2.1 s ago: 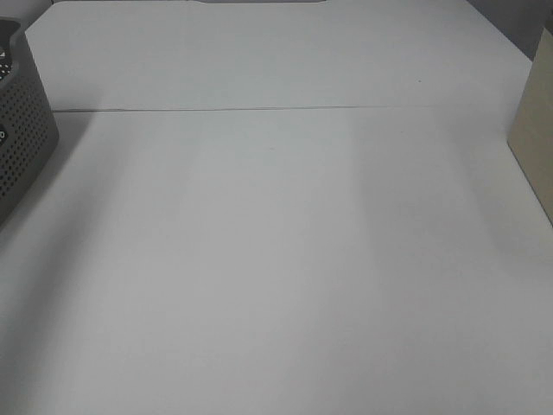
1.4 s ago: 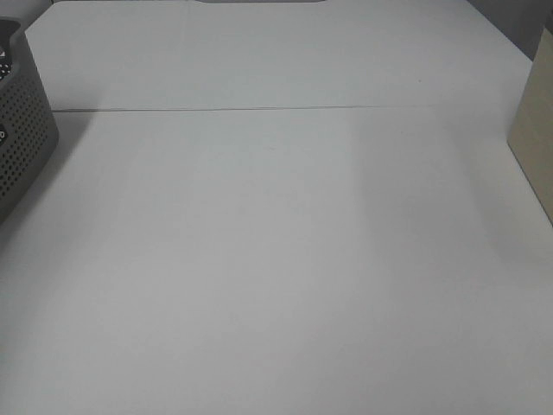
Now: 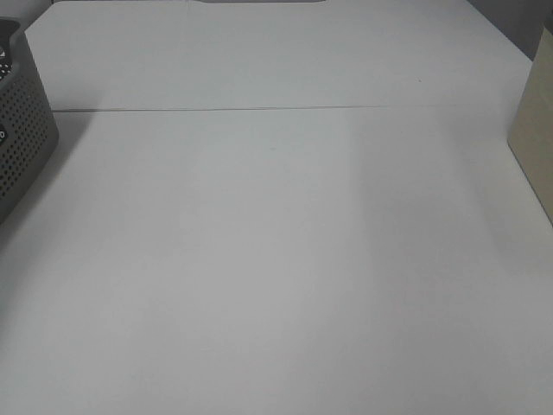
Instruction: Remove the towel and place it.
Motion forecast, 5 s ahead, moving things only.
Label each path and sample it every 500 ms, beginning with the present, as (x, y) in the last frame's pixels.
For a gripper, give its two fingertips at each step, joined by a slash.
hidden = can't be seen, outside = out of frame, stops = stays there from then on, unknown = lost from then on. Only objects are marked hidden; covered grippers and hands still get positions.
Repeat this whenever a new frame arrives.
dark grey towel: hidden hidden hidden hidden hidden (71, 59) (93, 68) (122, 78) (140, 87) (143, 88) (162, 91)
right gripper: outside outside outside outside outside outside outside (360, 96)/(357, 101) (256, 112)/(252, 119) (218, 125)/(210, 139) (227, 131)/(222, 141)

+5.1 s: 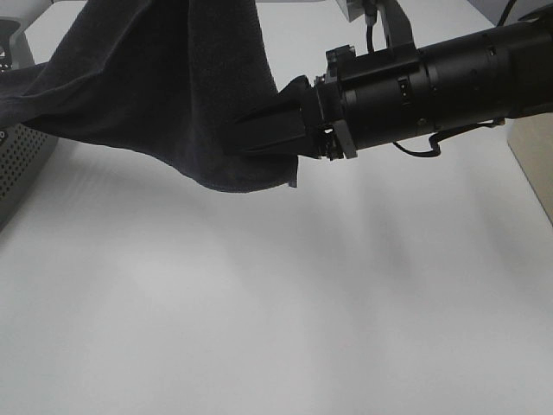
dark grey towel: (164, 92) (166, 93) (171, 92) (220, 89) (247, 89) (256, 89) (282, 78) (233, 70) (266, 61) (251, 65) (253, 64)
right gripper: (228, 131)/(225, 141) (231, 135)/(227, 143) (240, 114)/(241, 121) outside outside outside outside outside outside outside outside

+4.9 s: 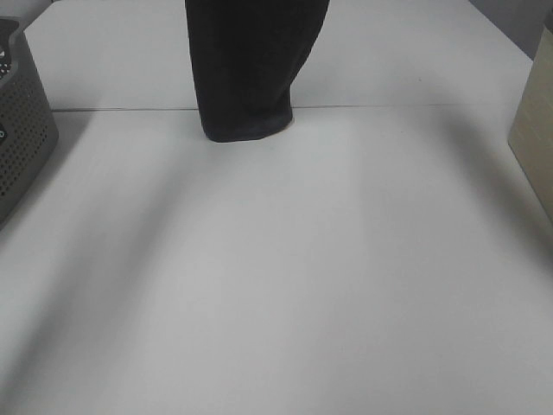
dark grey towel: (251, 64) (263, 64) (271, 61) (267, 63) (262, 69) (268, 75) (275, 52) (252, 61) (250, 67) (242, 58) (257, 65)

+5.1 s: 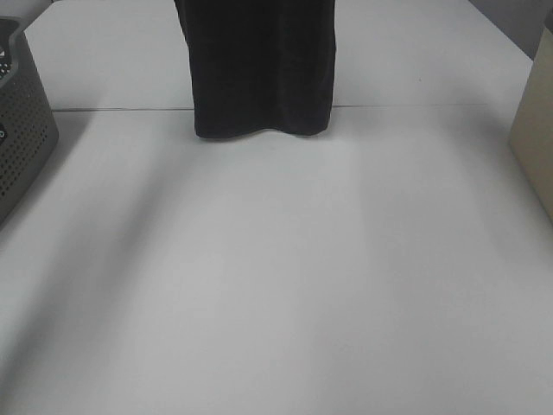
dark grey towel: (259, 66) (252, 74) (245, 73) (229, 89) (210, 111) (206, 154) (233, 238) (247, 297) (238, 305) (232, 310) (230, 310)

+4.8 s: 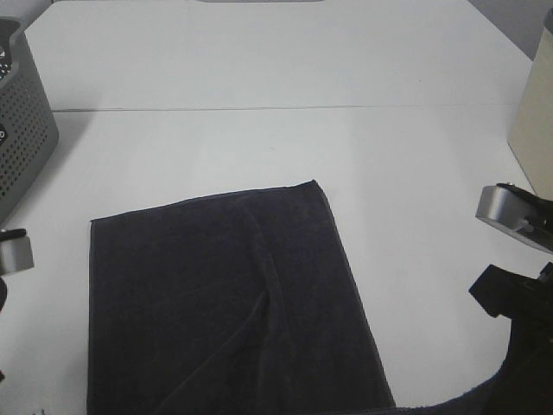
left gripper: outside outside outside outside outside outside (69, 320)/(130, 323) (34, 281)/(93, 274) (48, 277)/(101, 265) (73, 270)/(120, 254) (74, 269)/(122, 252)
right gripper: outside outside outside outside outside (451, 350)/(517, 361) (408, 249)/(462, 256) (366, 187)/(405, 204) (343, 180)/(377, 196) (337, 198)/(368, 213) (331, 203)/(363, 214)

